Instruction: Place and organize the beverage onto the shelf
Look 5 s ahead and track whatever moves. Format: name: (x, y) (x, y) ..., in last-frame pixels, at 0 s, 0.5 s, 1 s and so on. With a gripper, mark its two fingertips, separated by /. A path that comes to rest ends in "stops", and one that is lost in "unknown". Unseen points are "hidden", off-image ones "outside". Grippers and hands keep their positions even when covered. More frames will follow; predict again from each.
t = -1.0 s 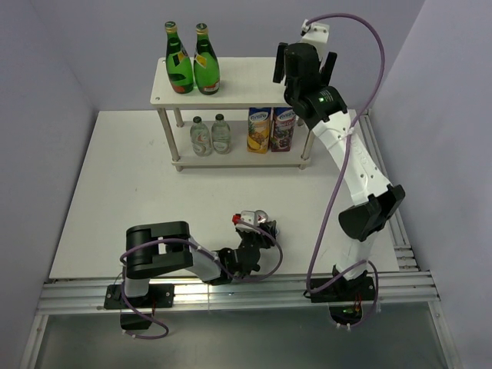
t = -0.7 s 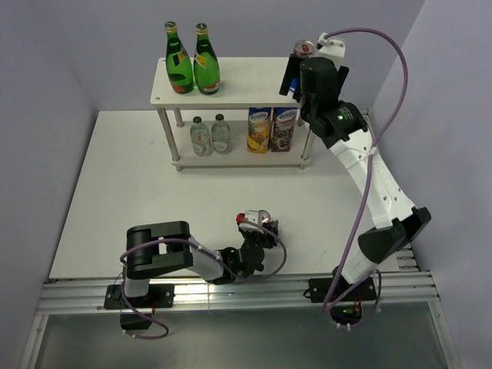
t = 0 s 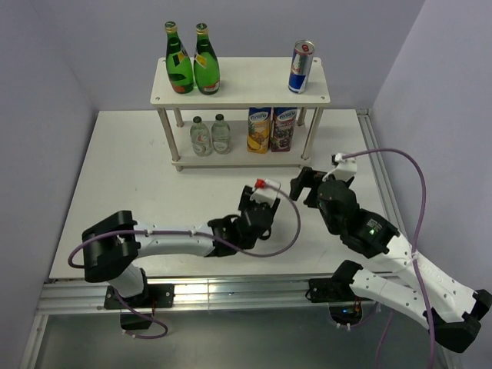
blue and silver Red Bull can: hidden hidden (258, 72) (263, 71) (268, 71) (271, 70) stops
robot's left gripper: (255, 193)/(270, 199) (277, 104)/(294, 111) (265, 74)/(283, 80) (254, 60)/(271, 65) (262, 65)/(278, 71) (263, 63)/(284, 71) (255, 84)/(282, 94) (238, 118)/(268, 129) (160, 184)/(191, 186) (140, 185)/(171, 185) (141, 186)/(172, 186)
robot's right gripper: (292, 180)/(320, 185) (295, 200)/(320, 204) (293, 200)/(318, 204) (292, 200)/(317, 204) (292, 200)/(317, 204) (293, 200)/(318, 203) (293, 201)/(318, 204) (294, 200)/(318, 204) (305, 186)/(329, 186) (365, 185)/(387, 181) (357, 188)/(382, 184)

